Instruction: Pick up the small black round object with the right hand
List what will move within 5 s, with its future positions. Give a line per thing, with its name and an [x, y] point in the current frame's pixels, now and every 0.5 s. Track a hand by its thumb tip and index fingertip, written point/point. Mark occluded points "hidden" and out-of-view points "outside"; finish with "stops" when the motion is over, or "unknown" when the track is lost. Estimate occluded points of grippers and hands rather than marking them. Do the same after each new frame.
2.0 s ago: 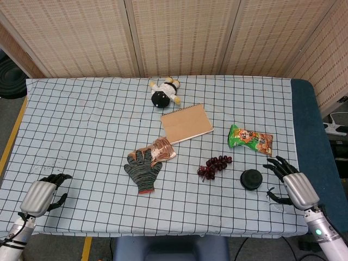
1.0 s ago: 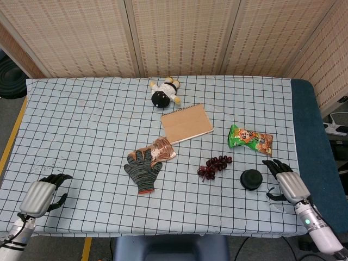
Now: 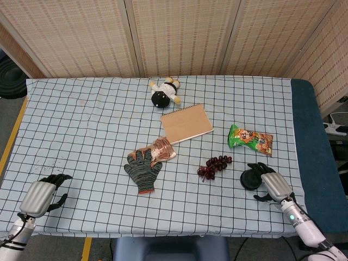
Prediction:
black round dice cup lid: [251, 179] [251, 179] [251, 179] [252, 181] [250, 178] [246, 172] [263, 166] [257, 167] [249, 170] [261, 164] [234, 170]
black round base with dice: [251, 180] [251, 180] [251, 180] [251, 181] [249, 179] [243, 173] [263, 167] [255, 167] [246, 170] [260, 165] [234, 171]
right robot hand: [253, 196]/[247, 164] [253, 194]/[247, 165] [253, 192]/[247, 167] [253, 191]/[249, 169] [251, 189]/[246, 167] [246, 185]/[241, 159] [265, 178]/[259, 155] [256, 180]/[253, 154] [247, 183]/[245, 157] [261, 175]/[257, 153] [237, 181]/[230, 158]

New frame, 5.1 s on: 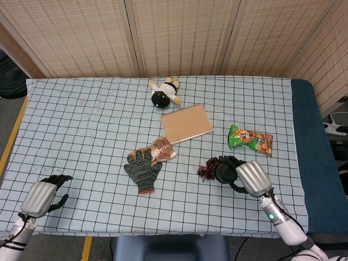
black round dice cup lid: [226, 172] [237, 171] [230, 175] [247, 176] [246, 180] [245, 181] [245, 180] [251, 177] [261, 176] [264, 179] [264, 179]
black round base with dice: [226, 172] [237, 171] [230, 176] [247, 177] [245, 181] [245, 182] [244, 181] [244, 181] [243, 182] [240, 184] [240, 184]
right robot hand: [230, 183]/[222, 159] [241, 182]/[233, 159] [234, 186]/[226, 163] [252, 186]/[243, 164] [251, 190]/[241, 164] [250, 191]/[240, 162] [248, 190]/[240, 165] [253, 187]/[249, 166] [262, 185]/[258, 164] [265, 188]/[258, 160] [264, 188]/[258, 156]

